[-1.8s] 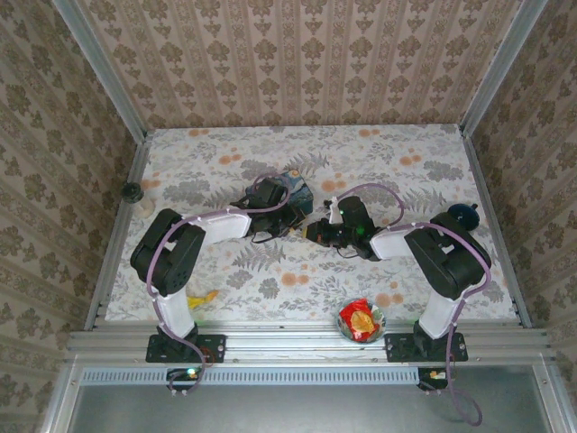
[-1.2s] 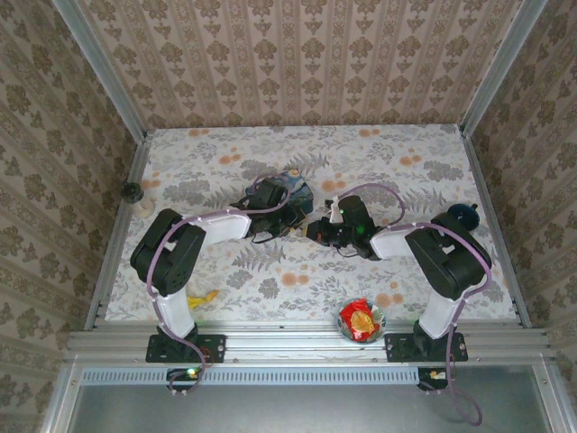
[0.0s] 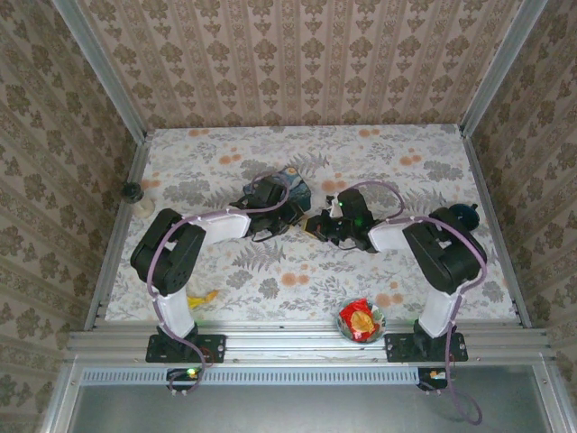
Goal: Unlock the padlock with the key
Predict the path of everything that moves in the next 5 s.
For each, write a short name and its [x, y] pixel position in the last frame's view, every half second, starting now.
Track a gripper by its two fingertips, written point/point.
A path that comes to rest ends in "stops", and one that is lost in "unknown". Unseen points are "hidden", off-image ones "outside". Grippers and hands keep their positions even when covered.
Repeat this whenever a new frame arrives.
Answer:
robot's left gripper: [297, 222]/[302, 217] [297, 223]/[302, 218] [302, 229]/[307, 224] [296, 229]/[302, 224] [298, 233]/[308, 225] [286, 238]/[307, 221] [285, 231]/[300, 217] [285, 224]/[297, 213] [289, 222]/[295, 216] [291, 222]/[296, 218] [294, 225]/[299, 221]

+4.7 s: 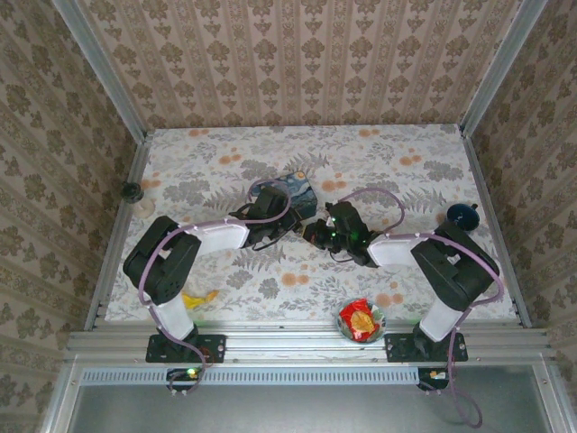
small brass padlock: [297, 225] [297, 224] [297, 223] [296, 222] [296, 221] [296, 219] [295, 216] [294, 214] stops
small silver key: [301, 231] [302, 230] [303, 229] [302, 229] [302, 229] [301, 227] [300, 225] [299, 222] [298, 220] stops
robot's left gripper: [292, 223]/[297, 219] [295, 225]/[299, 221] [292, 231]/[304, 221] [292, 232]/[300, 224] [290, 224]/[298, 216] [293, 222]/[299, 216] [294, 221]/[297, 218] [297, 223]/[298, 221] [284, 223]/[294, 213] [277, 219]/[288, 213] [283, 219]/[293, 215]
robot's right gripper: [303, 233]/[304, 234] [305, 234]/[306, 234] [305, 230]/[305, 230] [304, 232]/[305, 232] [304, 230]/[305, 230] [304, 232]/[304, 232] [305, 231]/[305, 231] [299, 227]/[299, 227] [298, 222]/[298, 222] [306, 220]/[308, 221] [318, 220]/[327, 225]

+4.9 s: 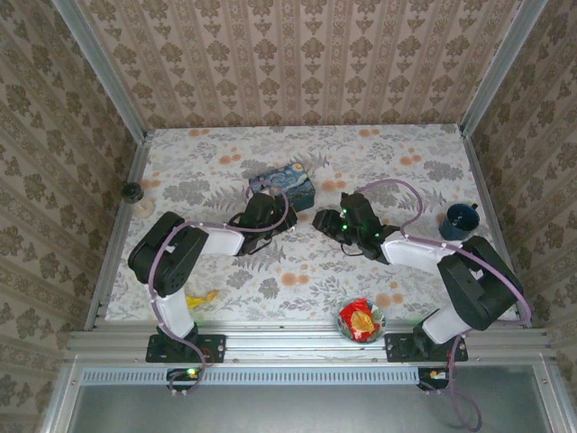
blue Starry Night tin box: [283, 191] [283, 191] [282, 192] [285, 198] [287, 202] [288, 204] [288, 204] [288, 204] [288, 203] stops
small brass padlock: [291, 212] [291, 212] [291, 214] [292, 221] [293, 227] [294, 230] hidden hidden hidden hidden hidden
robot's left gripper: [283, 219]/[293, 214] [287, 218]/[293, 215] [293, 218]/[295, 216] [294, 227]/[296, 226] [298, 234]/[300, 233] [298, 234]/[300, 233] [298, 234]/[300, 232] [298, 233]/[300, 232] [297, 232]/[299, 231] stops
robot's right gripper: [316, 220]/[324, 225] [324, 222]/[334, 227] [319, 231]/[331, 233] [312, 235]/[323, 235] [313, 244]/[324, 242] [298, 245]/[307, 242] [298, 245]/[305, 243] [297, 243]/[302, 241] [297, 241]/[303, 239] stops

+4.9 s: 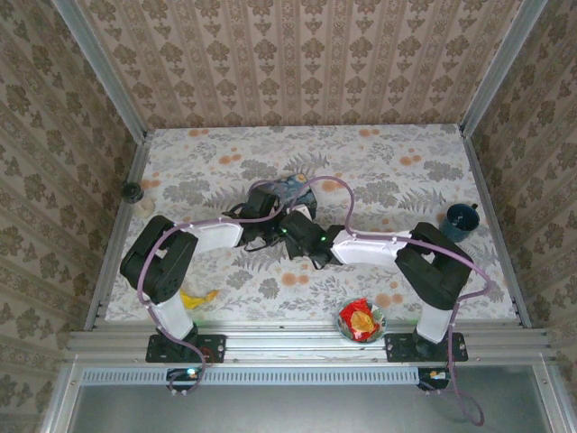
small brass padlock: hidden [293, 223] [295, 222] [296, 219] [296, 215] [297, 216] [303, 219] [304, 218] [305, 218] hidden hidden
small silver key: hidden [297, 230] [300, 229] [301, 226] [299, 219] [301, 218] [307, 223] [307, 222] [307, 221] hidden hidden
robot's left gripper: [295, 230]/[297, 229] [296, 228]/[298, 227] [299, 231]/[306, 225] [293, 235]/[311, 221] [283, 213]/[307, 200] [266, 186]/[294, 180] [284, 195]/[311, 194] [267, 201]/[296, 199] [253, 200]/[282, 195] [251, 203]/[280, 197] [252, 214]/[280, 207]
robot's right gripper: [298, 238]/[298, 238] [299, 236]/[299, 236] [305, 234]/[306, 234] [307, 233]/[307, 233] [308, 230]/[309, 230] [312, 229]/[312, 229] [317, 238]/[318, 238] [315, 238]/[315, 238] [313, 236]/[321, 238] [309, 226]/[323, 227] [303, 230]/[319, 230]

